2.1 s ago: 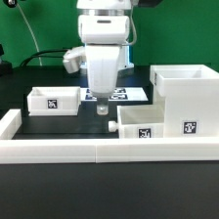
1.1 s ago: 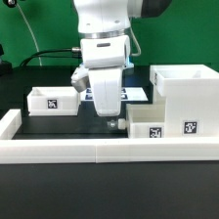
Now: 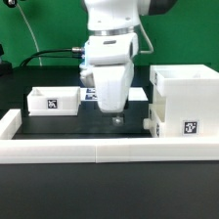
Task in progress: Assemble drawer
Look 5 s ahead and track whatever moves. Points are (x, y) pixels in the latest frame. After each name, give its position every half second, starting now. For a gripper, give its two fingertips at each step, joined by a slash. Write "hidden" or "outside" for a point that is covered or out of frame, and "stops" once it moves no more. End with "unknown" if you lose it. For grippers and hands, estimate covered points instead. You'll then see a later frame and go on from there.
white drawer with knob: (54, 101) (54, 101) (54, 101) (54, 101) (54, 101) (54, 101) (54, 101) (54, 101) (54, 101) (57, 101) (62, 100)
gripper: (123, 125)/(126, 111) (97, 106)/(104, 95) (88, 96)/(98, 85) (74, 95)/(92, 86) (66, 90)/(92, 85) (65, 90)/(94, 86) (61, 91)/(91, 89) (66, 102)/(94, 100) (65, 104)/(93, 102) (78, 103)/(81, 103) (79, 103)/(80, 103)

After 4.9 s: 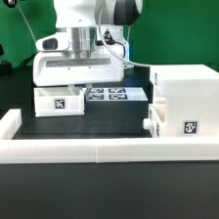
white drawer with knob: (60, 102) (74, 94) (82, 93) (91, 94) (100, 96) (108, 98) (115, 99) (121, 100) (126, 100) (131, 100) (135, 100)
gripper: (79, 103)/(80, 103) (91, 95)/(93, 95) (99, 91)/(101, 91) (98, 93)/(99, 93) (97, 93)/(98, 93) (107, 92)/(107, 92) (109, 94)/(109, 93) (119, 99)/(119, 98) (118, 99)/(118, 99) (121, 97)/(121, 96) (121, 98)/(121, 97)

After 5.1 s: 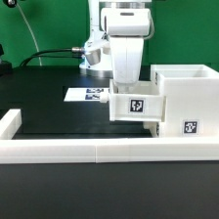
white drawer with knob: (135, 101) (138, 101) (143, 101) (145, 102) (146, 102) (146, 102) (146, 102) (146, 102) (155, 101) (169, 101) (174, 101)
gripper: (123, 98)/(122, 97) (125, 98)/(125, 97) (129, 98)/(129, 97) (132, 98)/(132, 97) (133, 101)/(131, 94) (131, 83)/(128, 75) (97, 76)/(95, 69) (86, 101)/(88, 90) (112, 105)/(114, 93) (130, 104)/(131, 92) (136, 104)/(138, 92)

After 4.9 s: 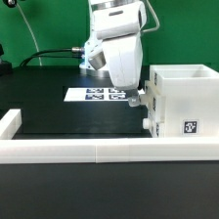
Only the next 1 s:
gripper: (135, 104)/(137, 91) (140, 104)/(142, 91) (138, 105)/(141, 92)

